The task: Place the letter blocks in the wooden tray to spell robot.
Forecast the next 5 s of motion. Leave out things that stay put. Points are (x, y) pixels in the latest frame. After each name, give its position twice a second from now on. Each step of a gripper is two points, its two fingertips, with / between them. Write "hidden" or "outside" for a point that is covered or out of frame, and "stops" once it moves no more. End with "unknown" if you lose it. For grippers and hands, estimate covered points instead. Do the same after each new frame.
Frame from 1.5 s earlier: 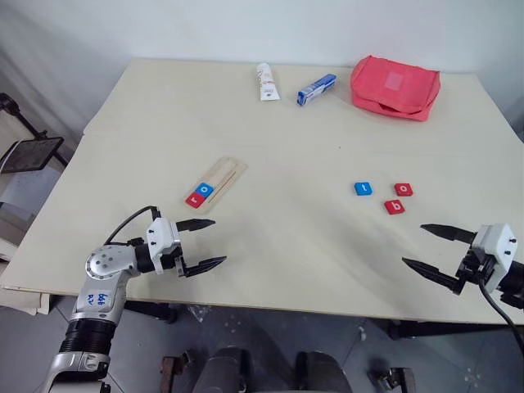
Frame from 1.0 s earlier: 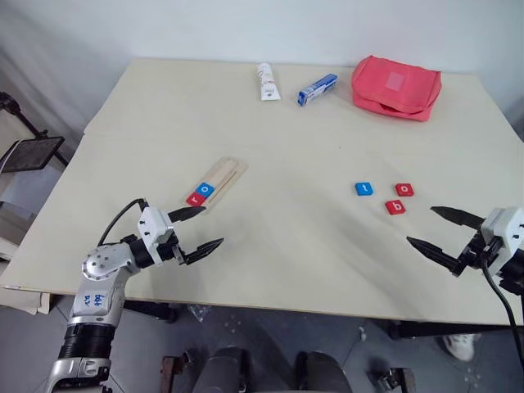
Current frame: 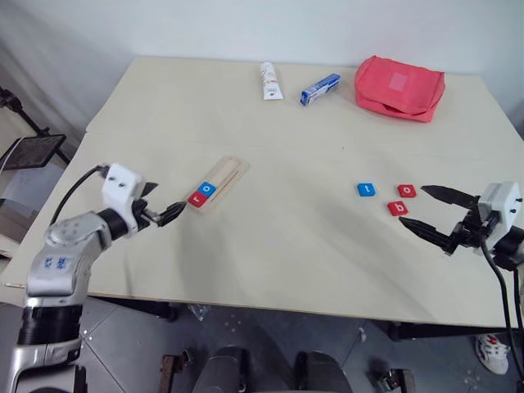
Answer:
wooden tray: (215, 185) (216, 185) (216, 185) (216, 186) (215, 185) (216, 186) (215, 186) (215, 186) (259, 192) (303, 199) (325, 226)
red letter r block: (197, 199) (196, 197) (194, 196) (192, 196) (192, 195) (192, 195) (191, 195) (190, 196) (229, 199) (268, 201) (289, 222)
blue letter o block: (207, 189) (205, 190) (202, 191) (202, 190) (201, 190) (202, 190) (201, 190) (201, 190) (243, 194) (284, 199) (307, 222)
left gripper: (158, 184)/(187, 202) (174, 185)/(201, 202) (189, 185)/(215, 202) (183, 183)/(209, 202) (183, 182)/(207, 201) (185, 182)/(208, 201) (184, 182)/(206, 201) (186, 188)/(204, 208) (226, 189)/(239, 213) (267, 191)/(275, 218) (291, 211)/(295, 239)
right gripper: (420, 188)/(398, 217) (431, 206)/(410, 236) (442, 225)/(423, 255) (444, 221)/(423, 251) (441, 220)/(422, 251) (442, 222)/(422, 251) (443, 222)/(422, 251) (437, 219)/(418, 249) (436, 222)/(417, 253) (435, 225)/(417, 256) (439, 233)/(423, 267)

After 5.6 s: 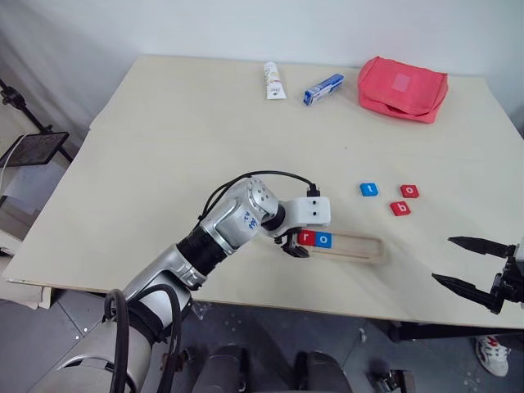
red letter b block: (400, 209) (398, 208) (397, 207) (400, 209) (398, 208) (397, 208) (397, 208) (397, 208) (397, 208) (405, 211) (417, 231)
left gripper: (309, 228)/(309, 255) (305, 215)/(306, 246) (298, 196)/(300, 234) (288, 198)/(290, 237) (270, 208)/(271, 247) (256, 215)/(255, 255) (258, 217)/(257, 258) (259, 219)/(258, 261) (259, 225)/(259, 268) (257, 224)/(257, 268) (259, 220)/(259, 263)
right gripper: (448, 238)/(431, 273) (448, 237)/(430, 271) (448, 233)/(428, 265) (446, 227)/(421, 253) (447, 225)/(416, 245) (446, 225)/(410, 240) (448, 213)/(411, 227) (440, 203)/(405, 216) (410, 203)/(383, 212) (414, 207)/(393, 212) (426, 229)/(406, 231)

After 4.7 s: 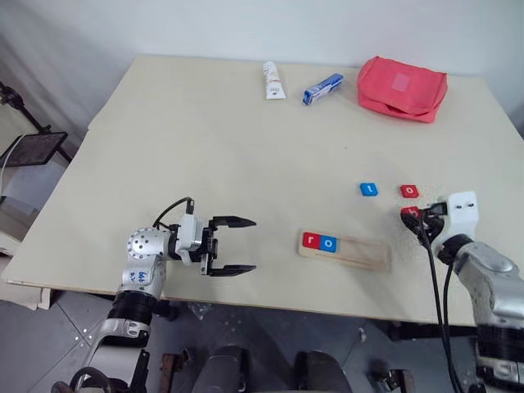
red letter b block: (411, 214) (422, 242) (424, 256) (423, 257) (423, 258) (422, 255) (391, 249) (356, 244) (349, 245) stops
left gripper: (256, 223)/(256, 267) (261, 218)/(261, 260) (265, 222)/(264, 265) (269, 229)/(267, 273) (267, 235)/(267, 279) (263, 236)/(264, 280) (267, 230)/(267, 274) (271, 230)/(271, 274) stops
right gripper: (420, 210)/(400, 214) (430, 241)/(410, 242) (443, 251)/(411, 254) (440, 241)/(415, 263) (426, 237)/(418, 271) (418, 242)/(414, 266) (388, 239)/(385, 258) (352, 235)/(350, 253) (345, 232)/(342, 257) (341, 228)/(338, 263) (354, 238)/(352, 253)

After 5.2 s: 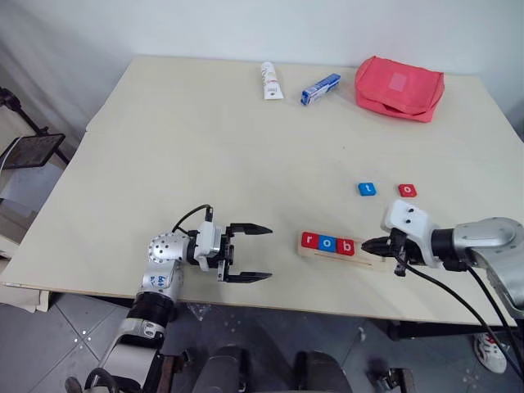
red letter b block: (346, 246) (343, 246) (343, 246) stops
red letter o block: (409, 191) (409, 191) (409, 191) (409, 191) (409, 191) (409, 191) (407, 190) (404, 189) (401, 188) (402, 188) (409, 221)
left gripper: (273, 231)/(273, 274) (270, 232)/(269, 276) (269, 230)/(268, 273) (267, 227)/(266, 268) (263, 223)/(262, 264) (263, 223)/(262, 264) (261, 227)/(261, 269) (256, 230)/(257, 274) (255, 229)/(256, 273) (256, 229)/(257, 271) (256, 233)/(254, 276)
right gripper: (362, 244)/(361, 248) (352, 244)/(351, 247) (392, 229)/(380, 242) (444, 214)/(417, 237) (464, 212)/(436, 230) (467, 212)/(439, 229) (447, 189)/(418, 202) (427, 178)/(395, 188) (419, 178)/(387, 187) (411, 185)/(392, 187) (418, 219)/(398, 221)

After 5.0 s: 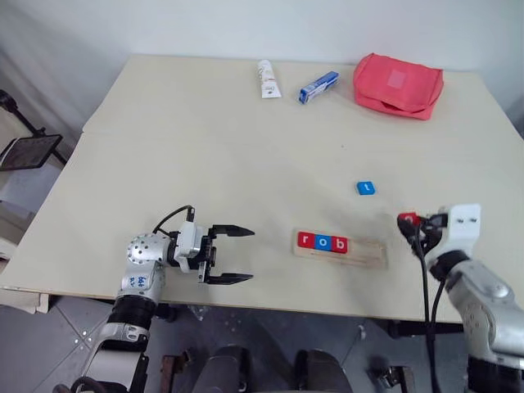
red letter o block: (409, 219) (417, 251) (411, 255) (412, 256) (412, 257) (399, 254) (382, 250) (371, 248) (362, 244) (360, 248) (359, 247)
left gripper: (255, 233)/(254, 276) (259, 234)/(258, 277) (259, 235)/(257, 278) (258, 236)/(257, 279) (258, 237)/(256, 280) (259, 235)/(258, 278) (261, 233)/(260, 277) (260, 229)/(259, 273) (261, 228)/(260, 270) stops
right gripper: (418, 217)/(397, 219) (425, 250)/(404, 248) (421, 247)/(404, 257) (414, 246)/(408, 268) (406, 244)/(412, 280) (395, 243)/(399, 270) (382, 240)/(383, 263) (373, 239)/(372, 258) (363, 235)/(363, 254) (355, 231)/(357, 266) (394, 192)/(375, 219)

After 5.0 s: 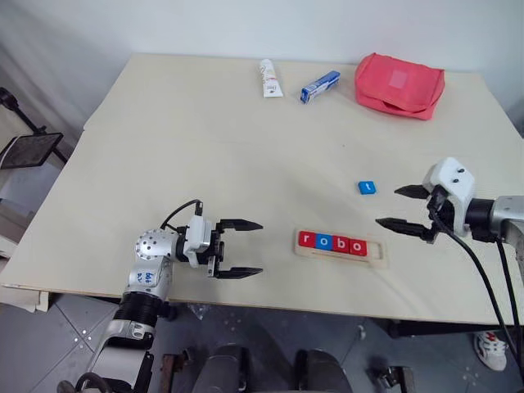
blue letter t block: (367, 188) (367, 188) (365, 187) (364, 186) (393, 195) (412, 226) (414, 243) (416, 260) stops
left gripper: (264, 227)/(263, 269) (265, 226)/(265, 269) (264, 227)/(264, 270) (264, 228)/(263, 270) (262, 230)/(260, 273) (262, 231)/(260, 273) (263, 230)/(261, 272) (265, 229)/(263, 271) (262, 231)/(261, 274) (257, 234)/(258, 277) (255, 234)/(257, 277)
right gripper: (394, 192)/(375, 219) (384, 173)/(357, 185) (377, 175)/(348, 182) (373, 181)/(354, 185) (401, 193)/(382, 196) (421, 224)/(397, 230) (424, 241)/(395, 253) (426, 258)/(394, 277) (421, 249)/(409, 280) (413, 240)/(418, 276) (413, 250)/(416, 268)

